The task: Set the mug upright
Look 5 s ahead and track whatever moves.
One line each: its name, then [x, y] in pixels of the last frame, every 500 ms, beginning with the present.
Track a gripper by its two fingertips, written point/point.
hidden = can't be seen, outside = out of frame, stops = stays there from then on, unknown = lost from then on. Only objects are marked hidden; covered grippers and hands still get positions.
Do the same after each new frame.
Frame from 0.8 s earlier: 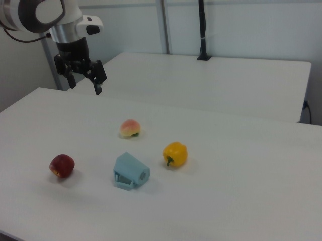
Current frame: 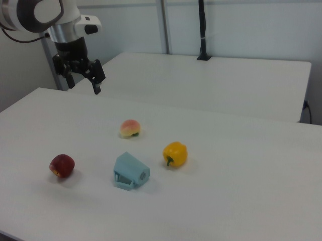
light blue mug: [131, 171] [131, 171] [131, 171] [131, 171] [131, 171] [131, 171] [132, 172] [134, 173] [132, 171] [124, 166] [114, 151]
gripper: [98, 93]/[74, 88] [98, 93]/[74, 88] [100, 95]/[76, 90] [98, 99]/[80, 99] [108, 124]/[96, 127] [120, 142]/[109, 146] [127, 155]/[117, 162] [138, 165]/[128, 173] [141, 168]/[138, 171] [135, 169]/[134, 169] [125, 153]/[124, 154]

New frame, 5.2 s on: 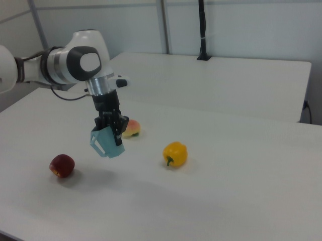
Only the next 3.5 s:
light blue mug: [108, 142] [115, 137] [120, 151] [122, 157] stops
gripper: [120, 145]/[118, 145] [127, 142]/[125, 141] [132, 156]/[131, 156] [135, 165]/[132, 164] [144, 155]/[124, 150] [121, 111]/[99, 103] [92, 90]/[72, 82] [106, 88]/[84, 81]

